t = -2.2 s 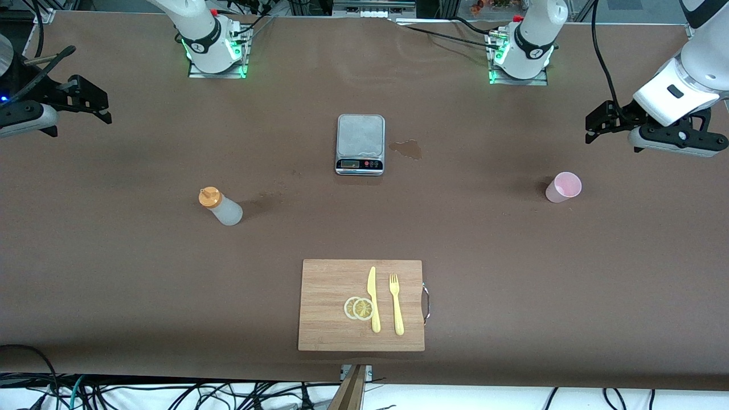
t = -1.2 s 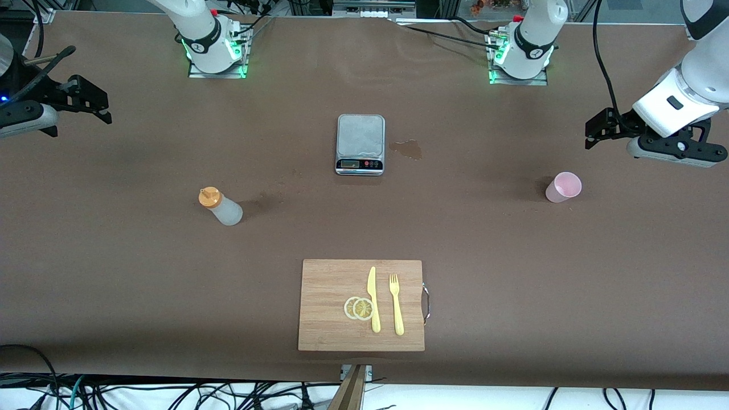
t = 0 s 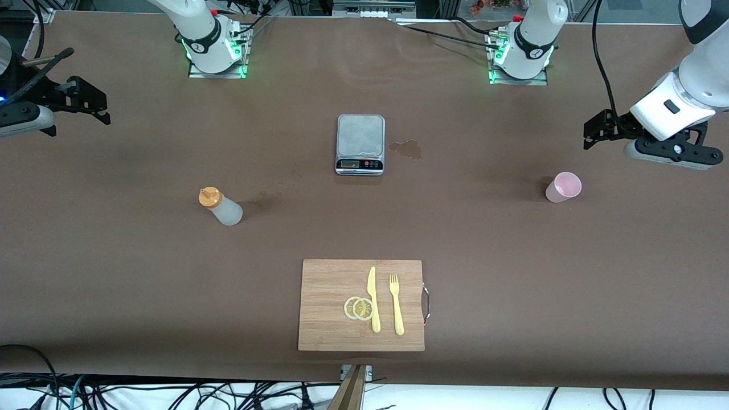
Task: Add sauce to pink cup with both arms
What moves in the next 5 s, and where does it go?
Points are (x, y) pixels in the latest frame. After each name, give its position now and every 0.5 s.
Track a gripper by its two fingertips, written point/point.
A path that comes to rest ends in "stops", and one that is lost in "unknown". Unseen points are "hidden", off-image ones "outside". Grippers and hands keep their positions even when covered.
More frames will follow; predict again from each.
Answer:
pink cup: (563, 187) (563, 187) (563, 187) (563, 187) (563, 187) (563, 187) (560, 187) (538, 182) (473, 160) (409, 140) (391, 137)
robot's left gripper: (587, 145)/(631, 153) (586, 142)/(630, 150) (610, 147)/(651, 154) (605, 166)/(639, 171) (582, 169)/(610, 177) (569, 186)/(593, 194) (570, 190)/(577, 192) (564, 186)/(565, 187) (485, 160)/(486, 160) (414, 136)/(415, 136) (380, 124)/(381, 124)
robot's right gripper: (56, 131)/(106, 120) (56, 130)/(106, 121) (56, 130)/(107, 121) (56, 130)/(106, 121) (69, 135)/(116, 122) (79, 138)/(118, 110) (103, 163)/(121, 123) (124, 189)/(132, 148) (149, 204)/(151, 167) (179, 217)/(177, 183) (201, 218)/(199, 187)

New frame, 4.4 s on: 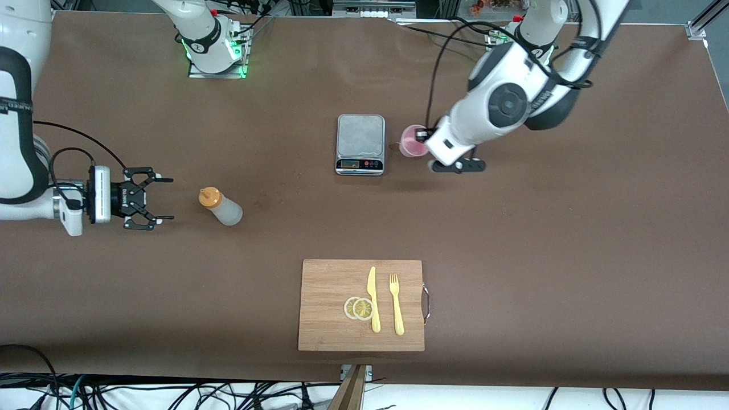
pink cup: (413, 141) (396, 138) (379, 134) (365, 131) stops
sauce bottle with orange cap: (222, 207) (222, 207) (222, 207) (223, 207) (225, 207) (228, 206) (225, 205) (221, 199) (242, 177) (272, 164) (285, 149)
robot's left gripper: (430, 141)/(431, 141) (388, 127)/(388, 127) (376, 126)/(377, 126) (371, 132)/(384, 131) (374, 116)/(408, 112) (403, 126)/(440, 121) (482, 146)/(523, 147) (567, 152)/(611, 158) (580, 149)/(624, 154) stops
robot's right gripper: (173, 216)/(172, 182) (196, 217)/(194, 186) (207, 219)/(206, 190) (223, 220)/(221, 191) (238, 217)/(234, 188) (241, 212)/(239, 189) (243, 205)/(242, 197) (235, 199)/(234, 192) (258, 182)/(256, 175) (287, 166)/(286, 159) (308, 144)/(307, 137)

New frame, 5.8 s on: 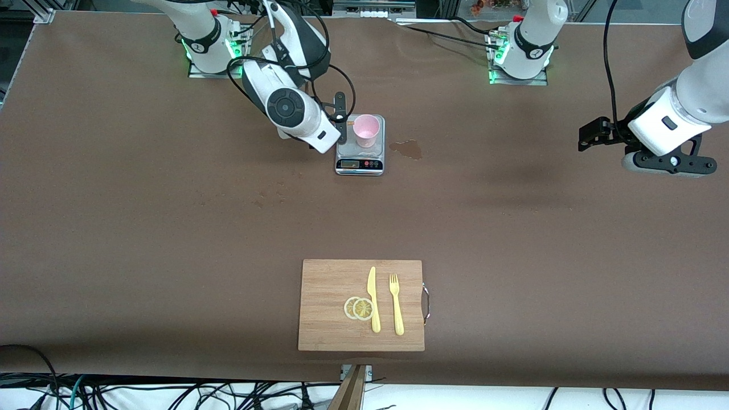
sauce bottle with orange cap: (305, 126) (307, 125) (313, 126) (316, 127) (318, 127) (320, 128) (319, 128) (308, 135) (272, 160) (238, 182) (206, 194)
robot's right gripper: (319, 130)/(319, 124) (318, 130)/(317, 123) (319, 133)/(318, 126) (322, 132)/(321, 126) (322, 134)/(321, 128) (322, 135)/(321, 129) (324, 133)/(324, 126) (322, 137)/(322, 130) (301, 160)/(300, 153) (250, 190)/(249, 183) (223, 201)/(222, 194)

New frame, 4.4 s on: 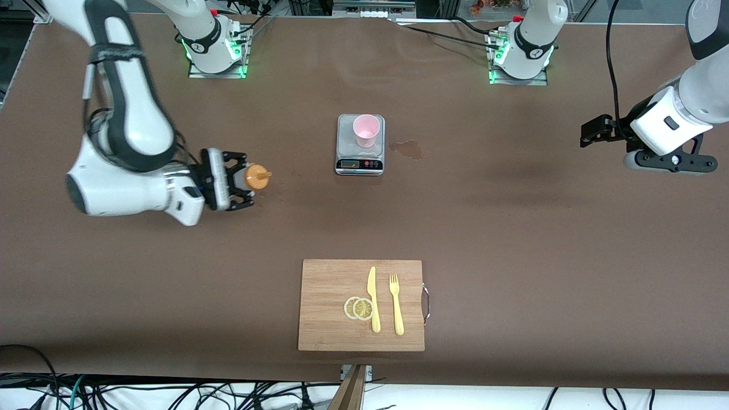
sauce bottle with orange cap: (246, 179) (215, 191) (197, 197) stops
robot's right gripper: (261, 183)/(260, 176) (232, 201)/(231, 194) (211, 190)/(210, 184) (207, 185)/(207, 179) (206, 188)/(205, 179) (192, 197)/(187, 170) (160, 201)/(154, 174) (111, 203)/(104, 170) (57, 175)/(64, 133) (48, 138)/(79, 101) (49, 130)/(94, 108)

